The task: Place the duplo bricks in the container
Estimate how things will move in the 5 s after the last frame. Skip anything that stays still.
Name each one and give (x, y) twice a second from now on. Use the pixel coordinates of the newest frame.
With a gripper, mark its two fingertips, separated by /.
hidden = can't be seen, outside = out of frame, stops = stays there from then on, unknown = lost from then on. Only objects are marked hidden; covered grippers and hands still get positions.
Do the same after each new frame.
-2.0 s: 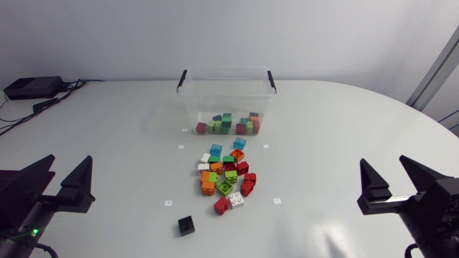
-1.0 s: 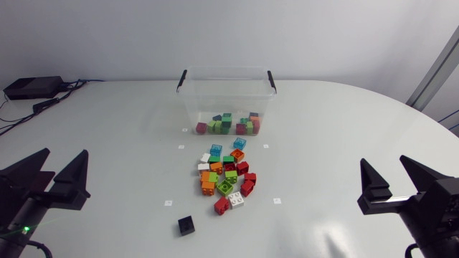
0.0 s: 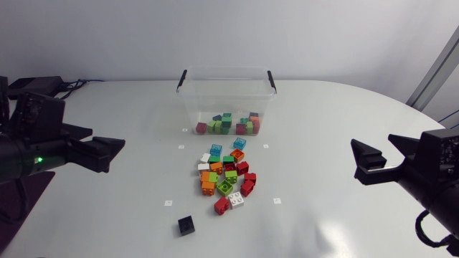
black duplo brick: (186, 226) (186, 226) (186, 226) (186, 226) hidden hidden hidden hidden (171, 179) (173, 141) (175, 102)
robot's left gripper: (94, 135)/(128, 147) (140, 160)/(161, 185) (167, 195)/(178, 227) (178, 201)/(187, 232) (179, 207)/(187, 239) (180, 217)/(187, 245) (182, 225)/(186, 237) (173, 213)/(176, 223) (164, 185)/(169, 194) (163, 139)/(170, 146) (171, 104)/(178, 109)
robot's right gripper: (346, 144)/(385, 140) (333, 155)/(368, 149) (322, 173)/(351, 155) (306, 182)/(329, 160) (306, 183)/(328, 161) (306, 188)/(328, 166) (292, 196)/(311, 170) (265, 207)/(283, 184) (246, 205)/(264, 184) (242, 202)/(257, 184) (240, 196)/(251, 183)

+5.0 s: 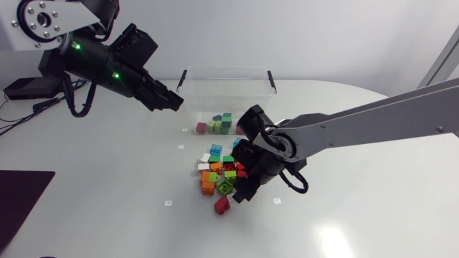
black duplo brick: (175, 102) (186, 91) (197, 80) (208, 69) (210, 89) (216, 110) (217, 114) stops
red duplo brick: hidden hidden hidden hidden hidden (255, 90) (254, 83) (253, 109) (234, 110) stops
robot's left gripper: (171, 104)/(178, 109) (183, 85)/(191, 90) (193, 80)/(200, 84) (204, 72)/(211, 74) (192, 72)/(211, 77) (169, 61)/(191, 74) (173, 109)/(187, 132) (186, 145)/(193, 174) (193, 154)/(198, 181) (201, 175)/(200, 206) (208, 182)/(206, 214)
robot's right gripper: (240, 196)/(251, 183) (244, 196)/(251, 188) (258, 182)/(265, 174) (263, 161)/(270, 154) (259, 123)/(267, 117) (253, 98)/(261, 94) (249, 87)/(258, 83) (246, 82)/(262, 76) (252, 75)/(273, 66) (262, 99)/(284, 87) (267, 104)/(288, 92)

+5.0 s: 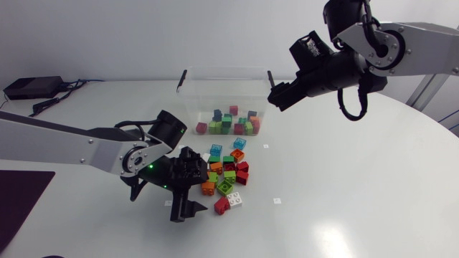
orange duplo brick: (208, 188) (208, 190) (207, 201) (207, 202) (207, 203) (201, 196) (186, 175) (174, 161) (170, 157) (168, 140) (174, 118)
robot's left gripper: (208, 182)/(206, 214) (209, 188)/(205, 220) (206, 193)/(202, 225) (207, 194)/(204, 222) (208, 203)/(206, 214) (201, 195)/(200, 207) (186, 171)/(186, 182) (175, 161)/(176, 173) (172, 158)/(173, 169) (169, 151)/(171, 162) (168, 102)/(173, 111)
robot's right gripper: (267, 104)/(288, 92) (267, 114)/(288, 101) (267, 116)/(288, 103) (266, 122)/(288, 109) (265, 155)/(284, 139) (252, 194)/(268, 174) (238, 209)/(259, 191) (233, 211)/(255, 194) (232, 207)/(255, 191) (225, 211)/(248, 195) (229, 205)/(244, 195)

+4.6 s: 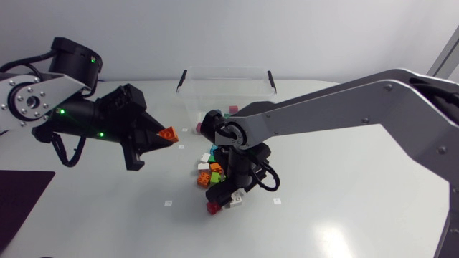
orange duplo brick: (168, 136) (175, 114) (183, 91) (191, 72) (202, 70) (205, 112) stops
white duplo brick: (235, 200) (240, 192) (245, 184) (250, 172) (257, 148) (253, 110) (246, 91) (241, 80) (236, 120) stops
robot's left gripper: (169, 136)/(172, 147) (170, 98)/(176, 106) (177, 84)/(183, 91) (190, 78)/(197, 84) (198, 72)/(206, 78) (187, 63)/(206, 75) (171, 79)/(189, 100) (175, 129)/(185, 156) (189, 154)/(197, 181) (187, 169)/(199, 192) (194, 172)/(208, 190)
robot's right gripper: (227, 208)/(248, 194) (230, 204)/(243, 196) (234, 202)/(243, 197) (247, 178)/(256, 173) (254, 154)/(264, 150) (250, 115)/(260, 113) (243, 94)/(253, 93) (237, 82)/(246, 81) (236, 77)/(260, 74) (251, 80)/(280, 76) (264, 107)/(294, 102)

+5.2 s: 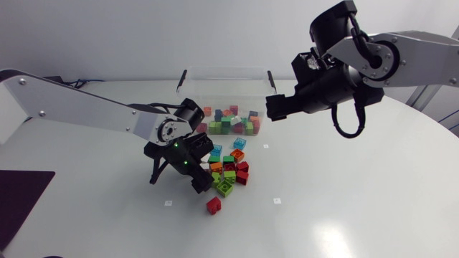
red duplo brick: (242, 178) (242, 178) (242, 178) (242, 178) (243, 177) (243, 177) (248, 172) (259, 149) (264, 109) (259, 85) (252, 78)
orange duplo brick: hidden hidden (197, 175) (192, 153) (196, 124) (201, 94) (205, 77) (210, 84) (206, 105) (203, 117) (203, 117)
robot's left gripper: (196, 175)/(209, 192) (199, 180)/(205, 188) (191, 179)/(197, 187) (182, 154)/(189, 161) (186, 113)/(193, 121) (189, 80)/(198, 87) (201, 84)/(209, 90) (206, 83)/(213, 87) (195, 75)/(214, 87) (178, 78)/(198, 99) (187, 124)/(199, 150)
robot's right gripper: (266, 119)/(295, 113) (261, 151)/(287, 139) (247, 188)/(266, 169) (242, 196)/(257, 176) (238, 186)/(248, 172) (239, 185)/(245, 176) (247, 180)/(251, 175) (261, 161)/(265, 155) (262, 118)/(267, 113) (255, 86)/(261, 83) (246, 79)/(252, 76)

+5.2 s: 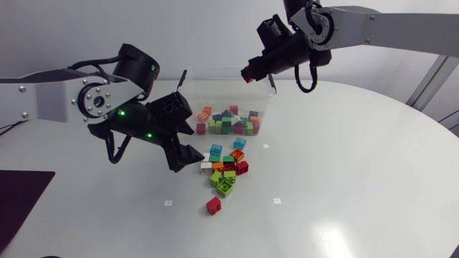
red duplo brick: (249, 75) (246, 82) (228, 113) stops
red duplo brick: (214, 206) (214, 206) (214, 206) hidden hidden (202, 178) (192, 146) (192, 128) (192, 97) (197, 77) (201, 71)
red duplo brick: (242, 168) (242, 168) (242, 168) (242, 168) (242, 168) (242, 168) (242, 168) (243, 167) (244, 166) (245, 166) (257, 150)
robot's left gripper: (193, 137)/(204, 165) (202, 175)/(208, 205) (208, 193)/(216, 221) (211, 198)/(221, 216) (206, 207)/(210, 215) (197, 183)/(201, 191) (187, 151)/(192, 158) (186, 136)/(191, 142) (187, 104)/(193, 109) (193, 84)/(199, 89) (200, 76)/(206, 81)
robot's right gripper: (246, 78)/(251, 76) (241, 79)/(251, 75) (241, 82)/(264, 72) (248, 110)/(272, 97) (251, 140)/(275, 124) (243, 176)/(266, 160) (236, 172)/(259, 160) (237, 171)/(259, 159) (238, 171)/(256, 162) (241, 172)/(249, 167) (252, 155)/(261, 151)

